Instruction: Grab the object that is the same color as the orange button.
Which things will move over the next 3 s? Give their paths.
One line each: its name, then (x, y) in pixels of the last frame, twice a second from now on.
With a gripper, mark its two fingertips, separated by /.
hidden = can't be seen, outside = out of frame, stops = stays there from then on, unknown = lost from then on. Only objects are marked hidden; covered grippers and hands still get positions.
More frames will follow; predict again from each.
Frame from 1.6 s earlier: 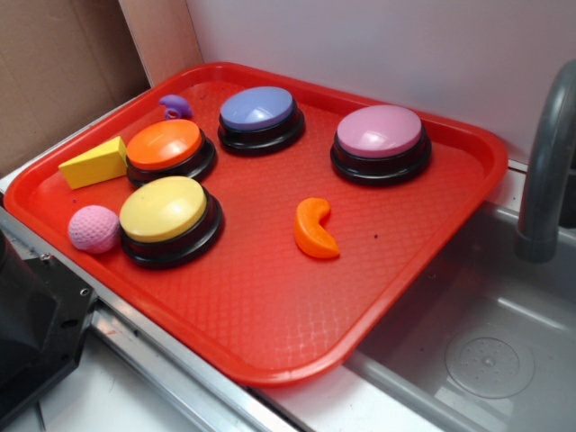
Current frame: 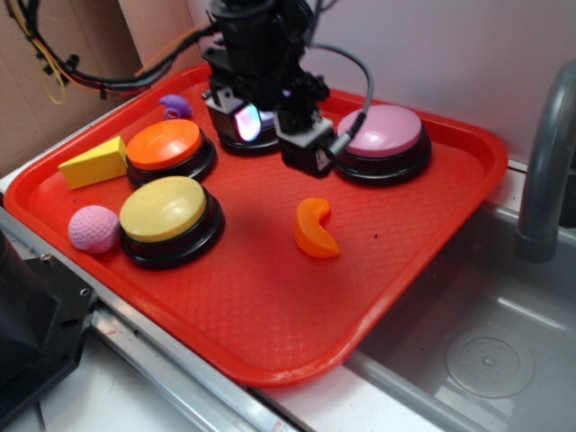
orange toy fruit slice: (313, 229) (307, 231) (301, 233) (295, 235) (290, 238) (292, 201) (289, 129)
robot's right gripper: (251, 143)/(310, 167) (271, 189)/(330, 211) (274, 210)/(335, 230) (266, 219)/(328, 235) (275, 226)/(312, 235) (269, 211)/(305, 220) (279, 128)/(318, 134)

